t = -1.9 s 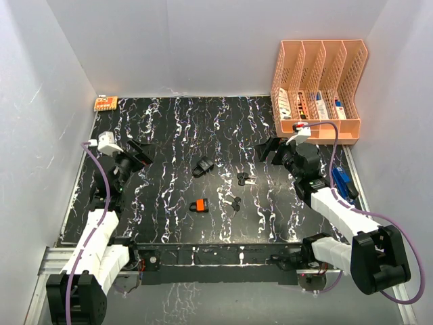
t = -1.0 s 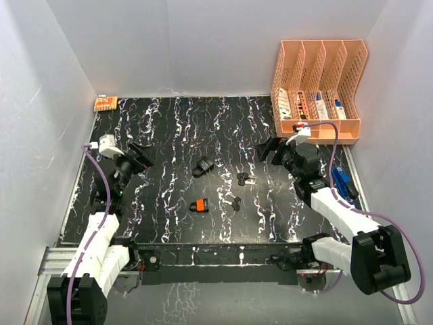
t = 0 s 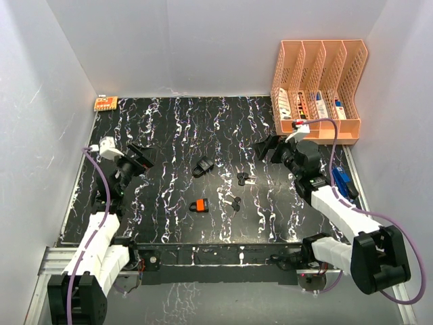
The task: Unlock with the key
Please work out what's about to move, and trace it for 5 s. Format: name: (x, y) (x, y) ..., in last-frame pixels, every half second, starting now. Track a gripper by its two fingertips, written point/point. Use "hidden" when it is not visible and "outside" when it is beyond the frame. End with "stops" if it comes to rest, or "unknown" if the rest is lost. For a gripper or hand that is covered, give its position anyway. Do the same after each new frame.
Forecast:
left gripper: (157, 149)/(154, 164) (170, 152)/(165, 166) (191, 157)/(182, 169) (204, 160)/(201, 174) (197, 158)/(197, 172) (190, 157)/(188, 170) (191, 156)/(187, 169) (188, 158)/(186, 169) (182, 161)/(179, 170) stops
right gripper: (252, 145)/(268, 156) (238, 152)/(254, 158) (225, 166)/(240, 166) (228, 167)/(242, 166) (236, 163)/(250, 163) (239, 166)/(253, 167) (240, 176)/(253, 174) (240, 181)/(250, 180) (240, 181)/(250, 179) (240, 183)/(248, 181) (242, 181)/(247, 181)

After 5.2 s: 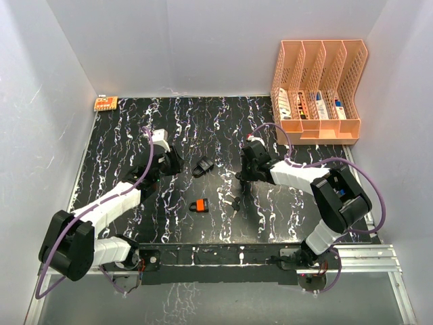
bunch of black-headed keys: (242, 177) (236, 173) (226, 166) (224, 164) (224, 162) (224, 158) stops
left gripper: (184, 160)/(181, 171) (196, 159)/(191, 170) (204, 159)/(196, 170) (208, 159)/(199, 170) (214, 162)/(204, 173) (213, 160)/(203, 172) (212, 160)/(202, 172) stops
right gripper: (243, 180)/(246, 180) (237, 170)/(239, 172) (228, 161)/(229, 163) (225, 160)/(226, 163) (225, 158)/(226, 160) (225, 154)/(227, 156) stops

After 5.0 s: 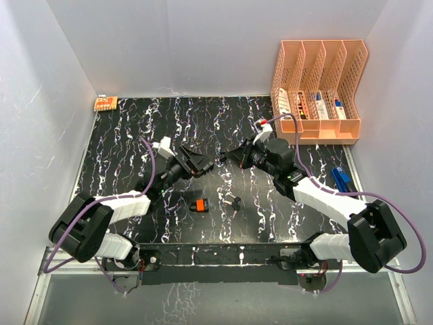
bunch of black-headed keys: (223, 158) (222, 158) (222, 158) (225, 161) (227, 155) (231, 154) (230, 158) (228, 160) stops
left gripper: (210, 158)/(200, 172) (214, 162)/(204, 173) (214, 161)/(205, 172) (216, 157)/(211, 167) (219, 160)/(217, 167) (221, 165)/(218, 171) (214, 165)/(222, 176) (220, 163)/(226, 173) (224, 162)/(227, 171) (226, 163)/(227, 168) (225, 162)/(226, 165)
right gripper: (225, 154)/(226, 156) (224, 154)/(225, 156) (224, 154)/(225, 156) (226, 156)/(227, 159) (228, 151)/(230, 153) (232, 150)/(233, 152) (232, 154)/(233, 156) (230, 156)/(231, 158) (228, 156)/(230, 158) (228, 157)/(229, 159) (232, 154)/(237, 157)

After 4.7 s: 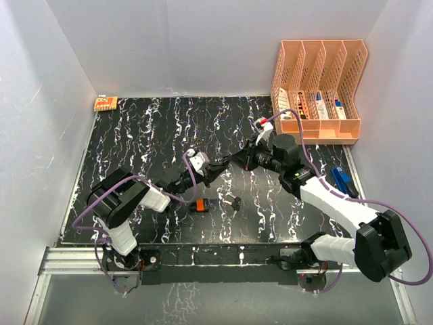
bunch of black-headed keys: (225, 161) (227, 155) (231, 166) (232, 169) (233, 172) (233, 175) (237, 174) (242, 172) stops
left gripper: (227, 164)/(227, 167) (224, 161)/(225, 163) (225, 169)/(225, 173) (227, 172)/(227, 175) (228, 175)/(228, 178) (229, 177)/(228, 181) (221, 172)/(223, 178) (209, 163)/(213, 172) (205, 159)/(205, 169) (210, 159)/(206, 172) (211, 160)/(205, 173)
right gripper: (228, 157)/(229, 159) (236, 152)/(243, 156) (236, 156)/(243, 160) (233, 163)/(239, 167) (230, 168)/(235, 171) (230, 169)/(233, 172) (232, 167)/(234, 170) (236, 164)/(238, 166) stops

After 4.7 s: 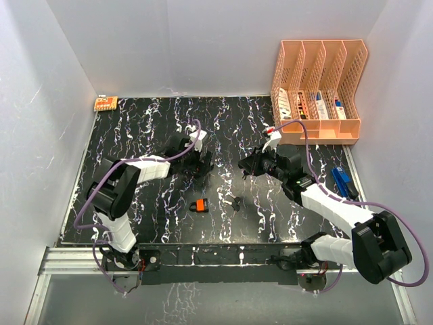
black padlock: (203, 167) (203, 167) (202, 167) (203, 168) (204, 174) (208, 177) (211, 178) (213, 177) stops
bunch of black-headed keys: (244, 171) (244, 171) (244, 171) (243, 171) (243, 170) (243, 169) (241, 172) (237, 175) stops
left gripper: (212, 158)/(206, 173) (210, 161)/(204, 173) (209, 164)/(201, 173) (207, 167)/(202, 175) (205, 169)/(209, 181) (207, 170)/(213, 185) (211, 171)/(217, 187) stops
right gripper: (238, 162)/(239, 165) (238, 162)/(239, 165) (238, 162)/(239, 165) (239, 161)/(240, 164) (239, 160)/(240, 163) (239, 159)/(240, 162) (236, 164)/(238, 167) (231, 168)/(233, 170) stops

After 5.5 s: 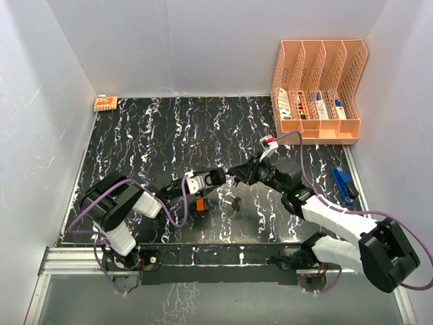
black padlock: (215, 177) (215, 176) (215, 173) (216, 170) (217, 167) (221, 165) (222, 166) (226, 169) stops
bunch of black-headed keys: (234, 177) (232, 176) (232, 175) (233, 173) (234, 171) (236, 169) (239, 170) (242, 173) stops
left gripper: (212, 169)/(220, 186) (211, 169)/(219, 184) (211, 166)/(220, 181) (212, 163)/(222, 178) (213, 161)/(222, 175) (216, 157)/(224, 174) (219, 157)/(226, 174) (224, 160)/(230, 177) stops
right gripper: (228, 169)/(229, 171) (227, 169)/(229, 171) (228, 167)/(230, 169) (230, 164)/(231, 166) (231, 161)/(232, 163) (233, 160)/(234, 162) (235, 161)/(236, 164) (239, 164)/(241, 166) stops

